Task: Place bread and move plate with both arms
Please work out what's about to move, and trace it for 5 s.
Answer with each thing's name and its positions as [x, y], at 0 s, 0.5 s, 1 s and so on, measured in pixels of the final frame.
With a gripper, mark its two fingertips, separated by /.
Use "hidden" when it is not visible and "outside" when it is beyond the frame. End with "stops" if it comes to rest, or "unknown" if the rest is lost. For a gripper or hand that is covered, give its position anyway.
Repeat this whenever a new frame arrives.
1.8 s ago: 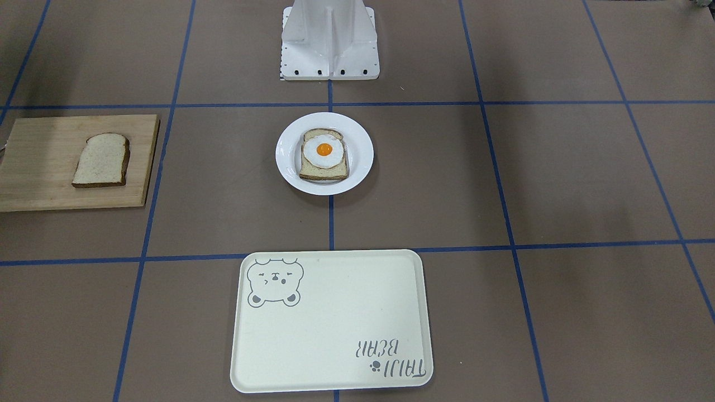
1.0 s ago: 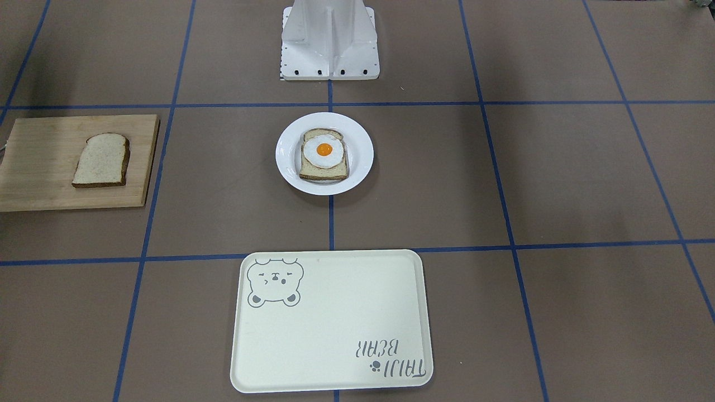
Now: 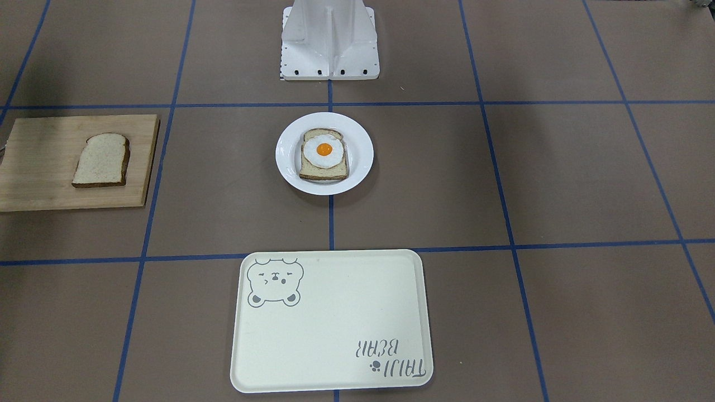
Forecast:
plain bread slice: [102, 160] [102, 160] [102, 160] [102, 160] [102, 160] [102, 160] [102, 160] [94, 154] [85, 148] [99, 143] [169, 142]
robot's right gripper: outside outside [38, 159]/outside [72, 170]/[39, 174] [89, 171]/[62, 174] [92, 171]/[70, 174] [86, 173]/[81, 174] [85, 171]/[83, 172] [73, 164]/[72, 164] [58, 155]/[56, 156] [110, 165]/[109, 166]

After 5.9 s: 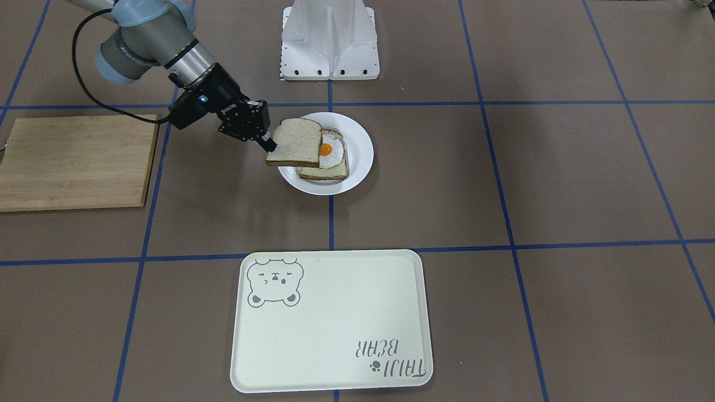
plain bread slice: [295, 142] [317, 139] [328, 141] [330, 144] stops
robot's left gripper: outside outside outside outside outside outside/[701, 122] [615, 146]/[579, 124] [509, 143]/[480, 125] [432, 141]/[406, 126] [391, 134]/[370, 121] [379, 138]/[366, 131]
robot's right gripper: [271, 149]/[270, 150] [305, 143]/[304, 143] [308, 148]/[307, 148] [313, 155]/[297, 160] [279, 174]/[243, 184] [138, 216]/[92, 221] outside outside outside stops

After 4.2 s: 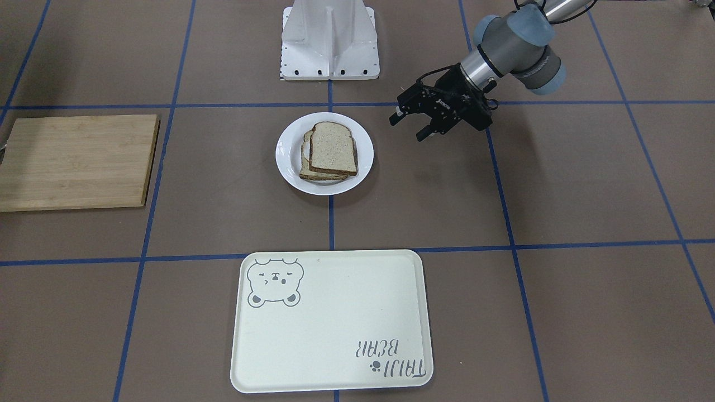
plain bread slice: [333, 148] [333, 148] [333, 148] [333, 148] [331, 148] [327, 148] [321, 153] [316, 162] [311, 171] [315, 220] [324, 273]
white round plate: [324, 153] [324, 153] [324, 153] [324, 153] [323, 153] [319, 153] [313, 160] [308, 169] [302, 179] [308, 229] [319, 283]
bread slice with fried egg: [324, 155] [324, 155] [324, 155] [324, 155] [323, 155] [319, 155] [314, 162] [308, 172] [303, 182] [309, 233] [319, 287]
robot's left gripper: [414, 138]/[389, 123] [381, 134]/[365, 124] [377, 142]/[365, 135] [374, 149]/[362, 143] [368, 150]/[359, 145] [363, 151]/[355, 147] [352, 145]/[351, 144] [344, 134]/[344, 134] [338, 144]/[337, 143] [341, 188]/[340, 188] [348, 250]/[347, 250]

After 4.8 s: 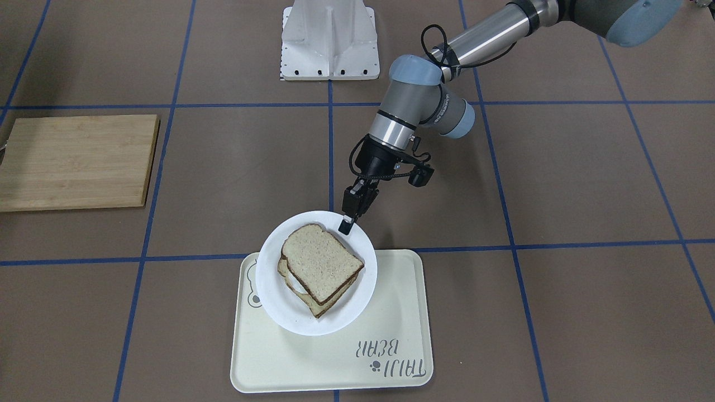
plain bread slice: [322, 262] [327, 286] [331, 302] stops
white round plate: [316, 272] [323, 296] [328, 312] stops
bread slice with fried egg: [316, 277] [323, 299] [328, 315] stops
robot's left gripper: [345, 227]/[344, 227] [349, 263]/[348, 263] [353, 267]/[352, 268] [359, 257]/[343, 265] [360, 224]/[338, 230] [382, 197]/[347, 194] [459, 181]/[421, 171] [574, 195]/[532, 181] [695, 179]/[644, 164] outside outside

